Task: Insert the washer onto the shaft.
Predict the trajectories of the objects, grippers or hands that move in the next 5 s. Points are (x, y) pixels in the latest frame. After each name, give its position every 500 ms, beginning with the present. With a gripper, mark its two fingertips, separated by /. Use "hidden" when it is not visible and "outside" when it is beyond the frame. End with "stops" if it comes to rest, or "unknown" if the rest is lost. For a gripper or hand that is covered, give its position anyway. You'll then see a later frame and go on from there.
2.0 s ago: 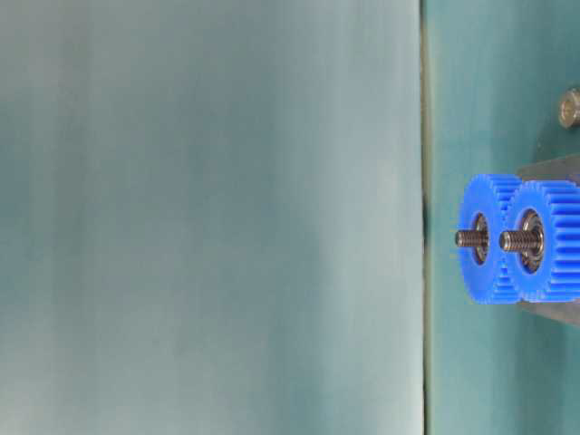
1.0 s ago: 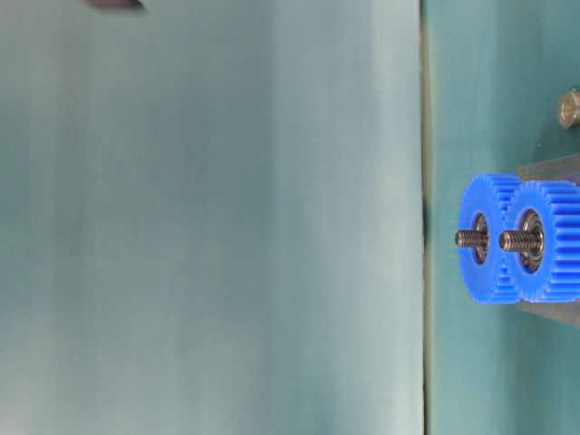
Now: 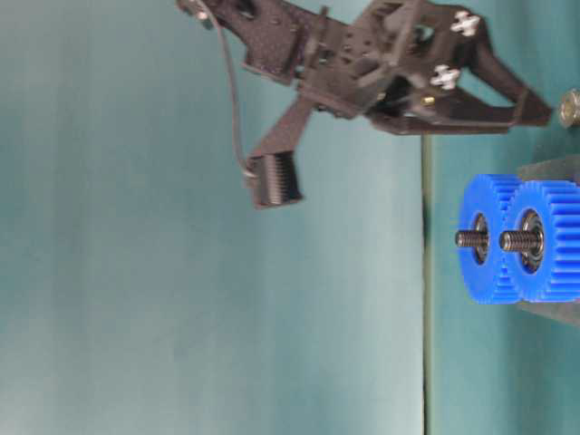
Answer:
metal washer: (570, 108) (570, 108) (570, 108) (565, 106) (543, 96) (459, 153) (442, 214) (455, 230) (467, 234) (473, 237) (478, 238)
robot's right gripper: (547, 123)/(499, 133) outside/(536, 128) outside/(548, 120) outside/(557, 117) (575, 99)/(553, 105) (454, 155)/(440, 158) (439, 236)/(425, 237) (458, 251)/(443, 252) (466, 251)/(450, 252) (473, 240)/(448, 243) (445, 195)/(414, 198)

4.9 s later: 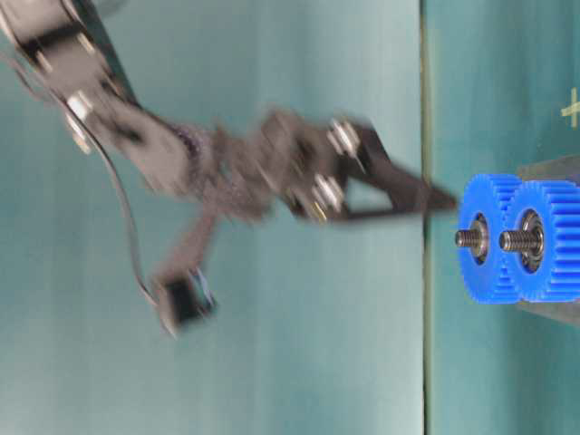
metal washer: hidden hidden hidden hidden hidden hidden (501, 143) (495, 211) (497, 236) (502, 242) (510, 244)
robot's right gripper: (457, 225)/(424, 225) (510, 74)/(468, 95) outside outside outside outside (553, 110)/(528, 117) (496, 221)/(475, 221) (513, 250)/(490, 248) (510, 246)/(486, 245) (517, 250)/(492, 249)

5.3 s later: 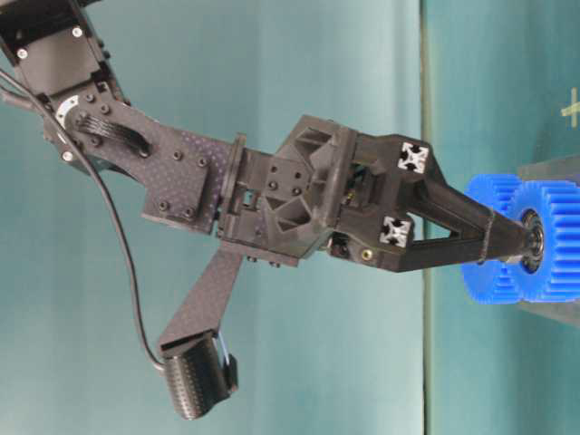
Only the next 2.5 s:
metal washer: (517, 246) (530, 241) stops
robot's right gripper: (522, 251)/(497, 250) (531, 264)/(476, 258) (454, 261)/(415, 255) (380, 201)/(358, 200) (377, 124)/(362, 130) unknown

